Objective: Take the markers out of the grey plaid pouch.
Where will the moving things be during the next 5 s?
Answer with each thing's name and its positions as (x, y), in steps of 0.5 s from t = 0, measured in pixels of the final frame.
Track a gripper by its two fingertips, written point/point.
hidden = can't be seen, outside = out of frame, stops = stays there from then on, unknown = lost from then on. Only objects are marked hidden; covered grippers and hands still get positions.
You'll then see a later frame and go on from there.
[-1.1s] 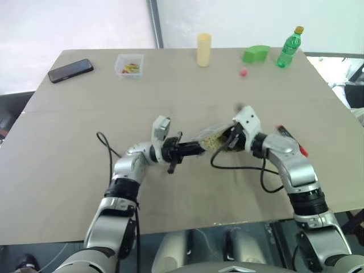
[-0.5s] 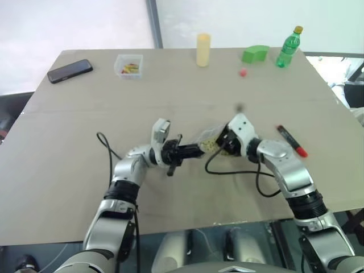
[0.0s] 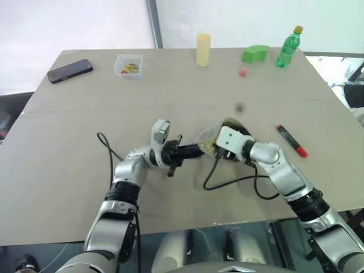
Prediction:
grey plaid pouch: (217, 140) (215, 146) (213, 143) (212, 142) (213, 143) (214, 141) (215, 139) (211, 136) (209, 134) (218, 134) (227, 135)
left gripper: (203, 149)/(204, 152) (202, 159)/(202, 163) (201, 159)/(201, 163) (201, 159)/(202, 163) (203, 157)/(204, 161) (204, 150)/(205, 154) (205, 143)/(206, 147) (203, 145)/(204, 149) (202, 147)/(203, 151) (203, 142)/(203, 146) (203, 137)/(204, 141)
right gripper: (208, 146)/(212, 137) (206, 150)/(212, 138) (203, 147)/(210, 134) (202, 147)/(210, 133) (203, 148)/(210, 135) (206, 147)/(211, 136) (208, 146)/(211, 136) (204, 141)/(206, 134) (201, 137)/(204, 133) (209, 137)/(211, 133) (217, 136)/(219, 133)

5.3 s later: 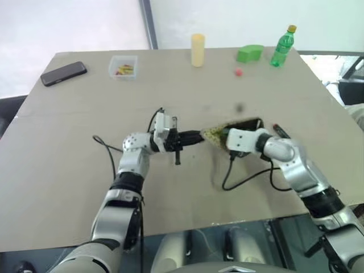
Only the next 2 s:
grey plaid pouch: (232, 135) (230, 135) (217, 131) (188, 123) (164, 131)
green-capped marker: hidden (241, 102) (267, 91) (274, 130) (257, 138)
left gripper: (204, 134)/(204, 138) (200, 132)/(201, 135) (188, 133)/(188, 135) (164, 138)/(165, 142) (142, 149)/(143, 157)
right gripper: (222, 136)/(223, 133) (238, 114)/(241, 110) (261, 105)/(266, 101) (277, 135)/(282, 132) (268, 136)/(276, 130)

